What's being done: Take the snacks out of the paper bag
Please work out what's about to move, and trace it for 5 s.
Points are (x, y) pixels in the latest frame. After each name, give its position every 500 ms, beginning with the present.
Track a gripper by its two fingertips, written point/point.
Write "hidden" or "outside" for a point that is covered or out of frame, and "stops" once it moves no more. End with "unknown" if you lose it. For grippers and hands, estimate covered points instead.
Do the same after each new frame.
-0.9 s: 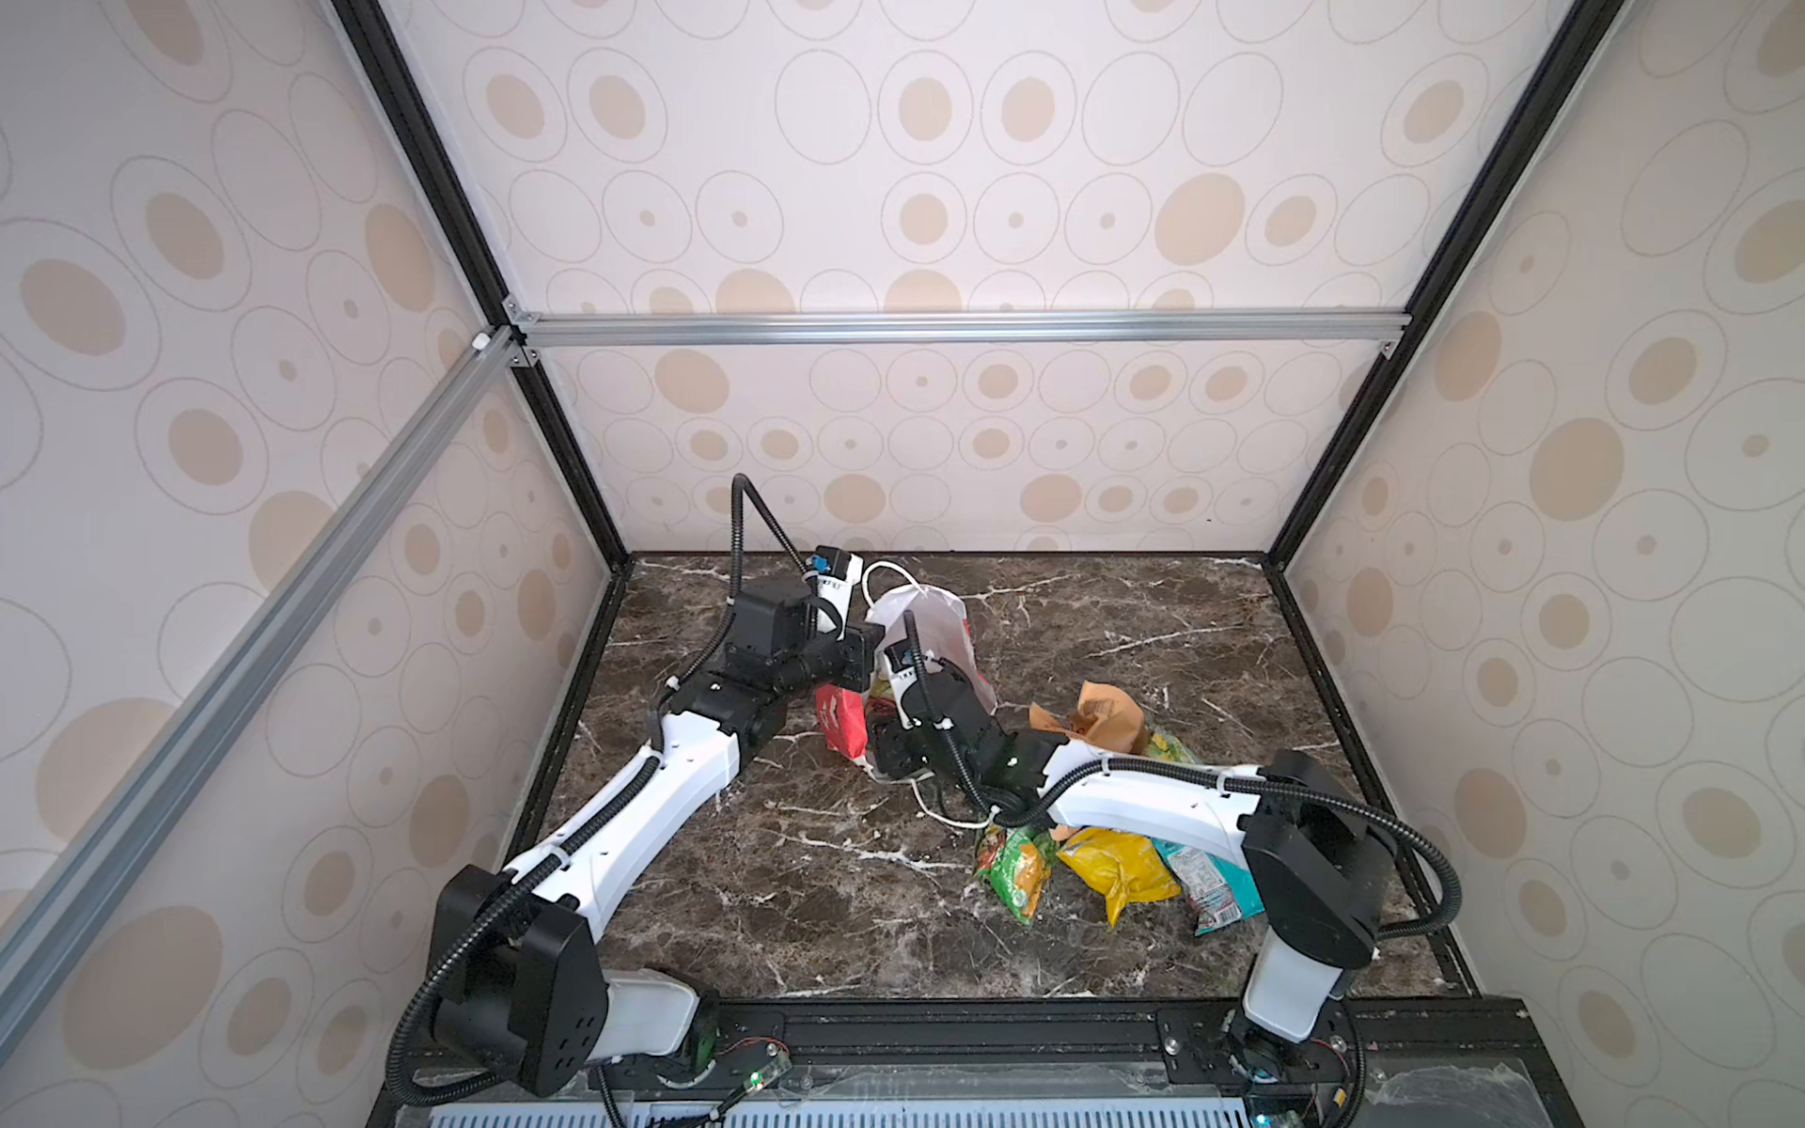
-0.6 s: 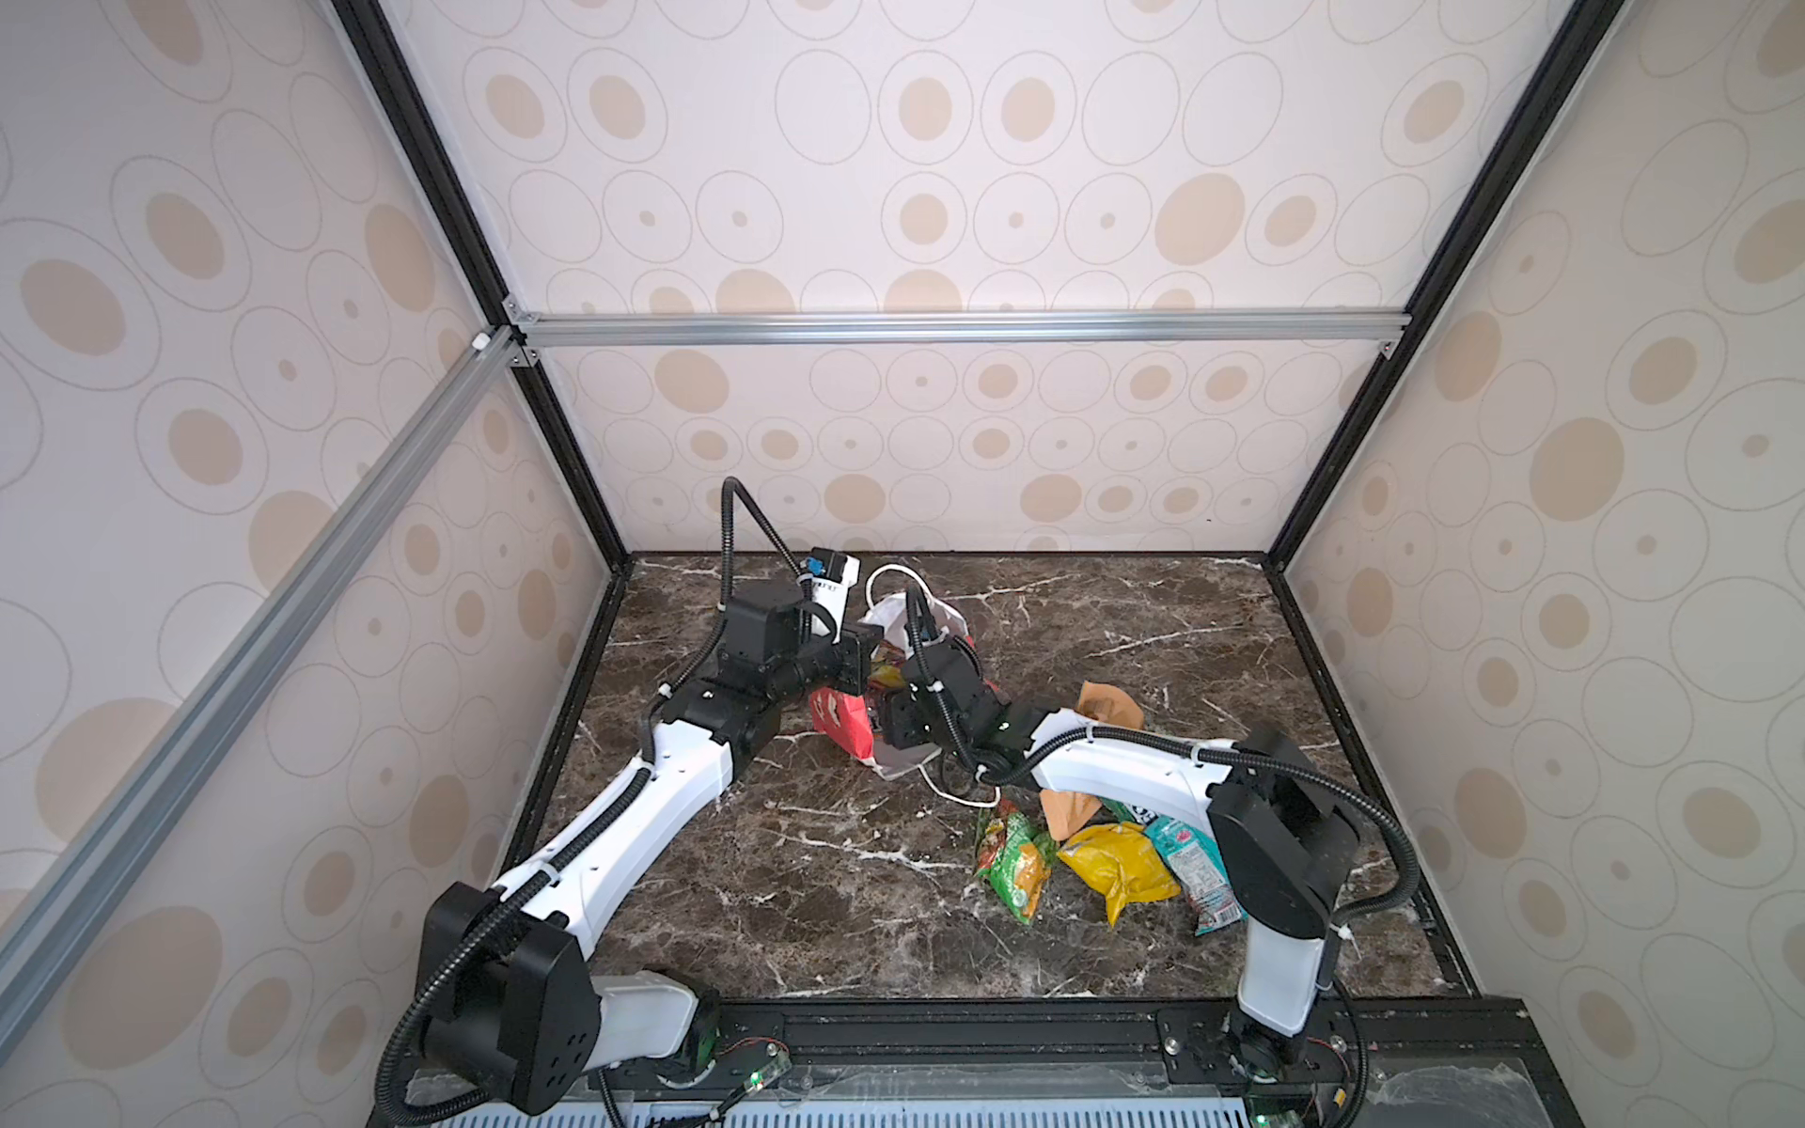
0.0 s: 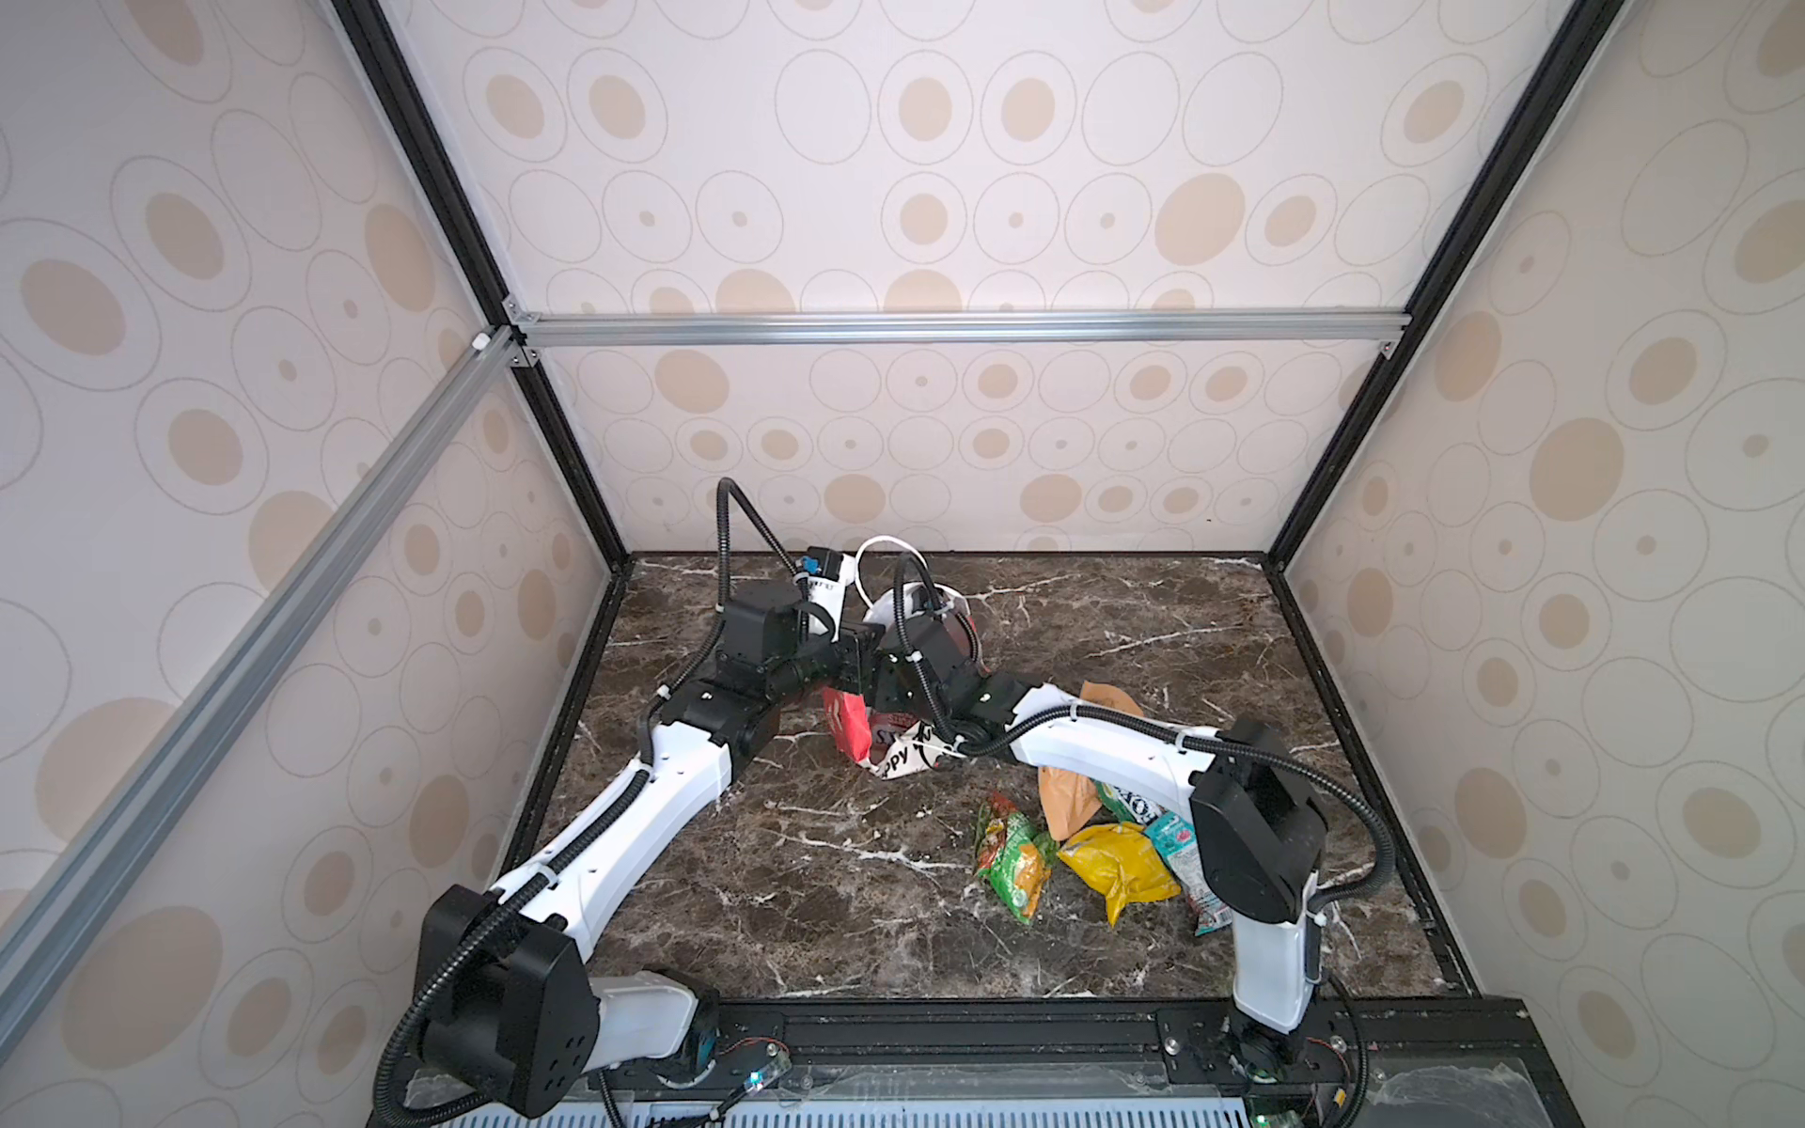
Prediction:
robot's left gripper: (884, 631)/(886, 632) (884, 639)/(886, 640) (882, 633)/(884, 634) (883, 632)/(885, 632) (892, 612)/(894, 612) (876, 607)/(878, 606) (859, 616)/(868, 611) (849, 602)/(868, 593) (849, 601)/(871, 591) (867, 600)/(870, 599) (865, 609)/(868, 608)
robot's right gripper: (864, 665)/(913, 669) (875, 679)/(936, 680) (871, 644)/(937, 650) (867, 630)/(919, 664) (886, 662)/(948, 662) (888, 646)/(952, 635) (872, 667)/(930, 658) (875, 676)/(915, 673) (888, 670)/(899, 669) (888, 672)/(897, 672) (888, 651)/(897, 652)

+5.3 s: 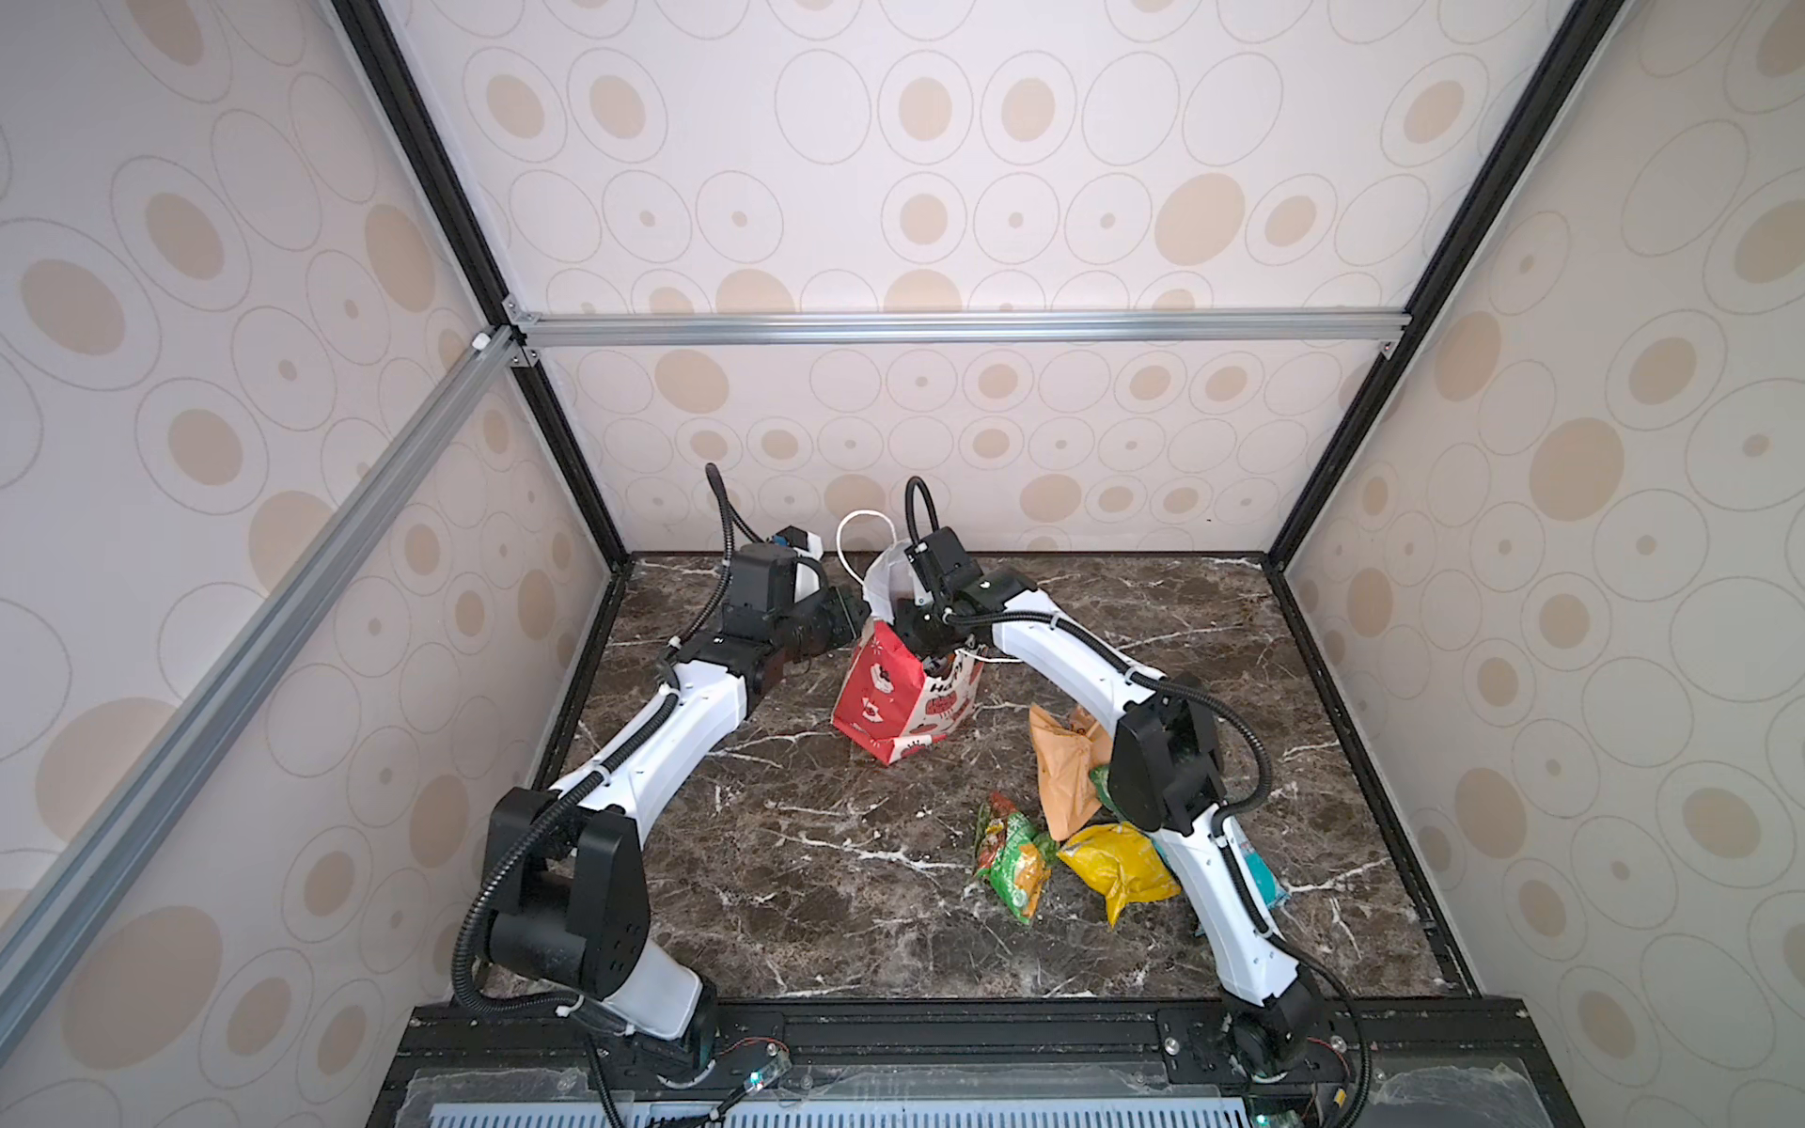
orange Fox's candy packet: hidden (924, 646) (931, 618) (938, 546) (1020, 540) (1055, 637) (989, 764) (986, 754) stops
robot's left gripper: (865, 608)/(867, 607) (864, 606)/(866, 605) (861, 603)/(863, 602) (859, 596)/(863, 595) (827, 577)/(863, 570) (799, 592)/(853, 617) (827, 703)/(872, 771) (845, 744)/(874, 824) (739, 698)/(813, 724) (666, 751)/(739, 748) (687, 706)/(758, 711)
robot's right gripper: (895, 639)/(904, 640) (908, 610)/(917, 612) (914, 591)/(923, 592) (922, 511)/(930, 514) (1067, 430)/(1075, 436) (1054, 680)/(1063, 683) (966, 725)/(982, 729) (998, 671)/(1039, 677) (1202, 688)/(1275, 721) (1157, 711)/(1227, 719) (1153, 705)/(1222, 712)

